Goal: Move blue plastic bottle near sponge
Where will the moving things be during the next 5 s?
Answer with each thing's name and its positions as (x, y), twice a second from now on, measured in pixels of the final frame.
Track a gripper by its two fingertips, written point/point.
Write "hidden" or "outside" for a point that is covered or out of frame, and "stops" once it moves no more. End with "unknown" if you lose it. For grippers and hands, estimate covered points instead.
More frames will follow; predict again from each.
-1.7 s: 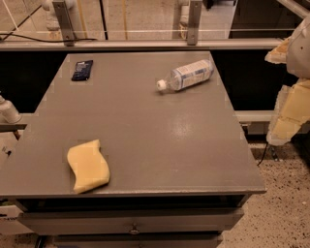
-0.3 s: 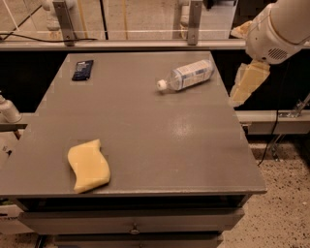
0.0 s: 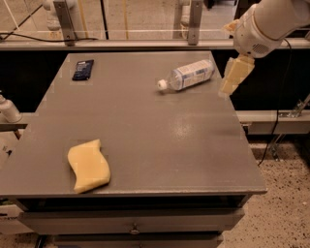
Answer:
clear plastic bottle with blue label: (187, 76) (187, 76) (187, 76) (187, 76) (186, 75) (186, 76) (184, 80) (184, 86) (179, 104) (171, 118) (167, 119)
robot gripper with yellow fingers: (223, 94)/(223, 28) (210, 88)/(211, 30) (199, 86)/(198, 35) (193, 87)/(191, 45) (191, 85)/(189, 54) (191, 83)/(189, 61) (191, 84)/(188, 64) (193, 89)/(188, 68) (190, 107)/(184, 85) (185, 122)/(177, 98) (180, 124)/(173, 100)

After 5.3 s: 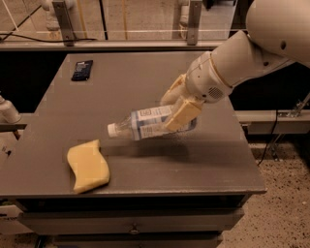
clear plastic bottle with blue label: (154, 123) (139, 133) (130, 141) (129, 139) (129, 136) (126, 135) (124, 133) stops
yellow sponge: (89, 166) (86, 168) (77, 175) stops
robot gripper with yellow fingers: (167, 128)/(161, 104) (150, 140)/(147, 114) (141, 151)/(138, 124) (139, 148)/(138, 121) (138, 146)/(137, 119) (139, 158)/(140, 109) (139, 170)/(144, 98) (145, 173)/(146, 99) (147, 182)/(144, 106) (149, 190)/(141, 112) (149, 196)/(139, 114)

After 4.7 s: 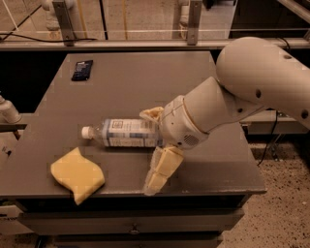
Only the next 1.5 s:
robot gripper with yellow fingers: (149, 193)/(140, 114) (150, 197)/(139, 114) (160, 188)/(148, 102) (170, 178)/(159, 91)

